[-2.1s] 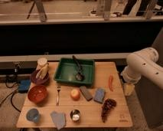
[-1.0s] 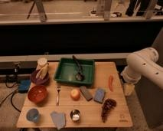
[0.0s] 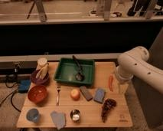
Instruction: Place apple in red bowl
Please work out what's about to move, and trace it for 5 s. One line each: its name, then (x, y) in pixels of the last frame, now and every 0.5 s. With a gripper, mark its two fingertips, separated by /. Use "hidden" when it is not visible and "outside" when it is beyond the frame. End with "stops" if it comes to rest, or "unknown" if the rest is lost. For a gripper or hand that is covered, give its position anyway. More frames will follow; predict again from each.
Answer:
robot's right gripper: (120, 93)/(112, 75) (115, 92)/(105, 75) (112, 92)/(100, 75) (103, 92)/(90, 76) (97, 92)/(83, 78) (92, 93)/(78, 79) (88, 92)/(74, 79) (84, 93)/(70, 81) (83, 94)/(69, 81) (82, 96)/(69, 84) (80, 99)/(68, 86)

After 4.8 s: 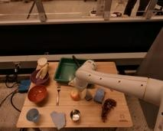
robot's right gripper: (81, 98)/(68, 85) (80, 100)/(68, 87) (79, 99)/(68, 87) (79, 99)/(68, 87) (79, 99)/(69, 88) (78, 99)/(69, 88) (78, 99)/(68, 88) (77, 99)/(68, 88) (76, 95)/(71, 89) (73, 93)/(72, 91) (75, 95)/(70, 90)

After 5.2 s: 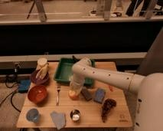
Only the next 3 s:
robot's right gripper: (76, 96)/(69, 88) (78, 98)/(67, 86) (78, 98)/(66, 87) (77, 99)/(66, 87) (73, 97)/(67, 92) (71, 95)/(70, 94) (70, 93)/(70, 92)

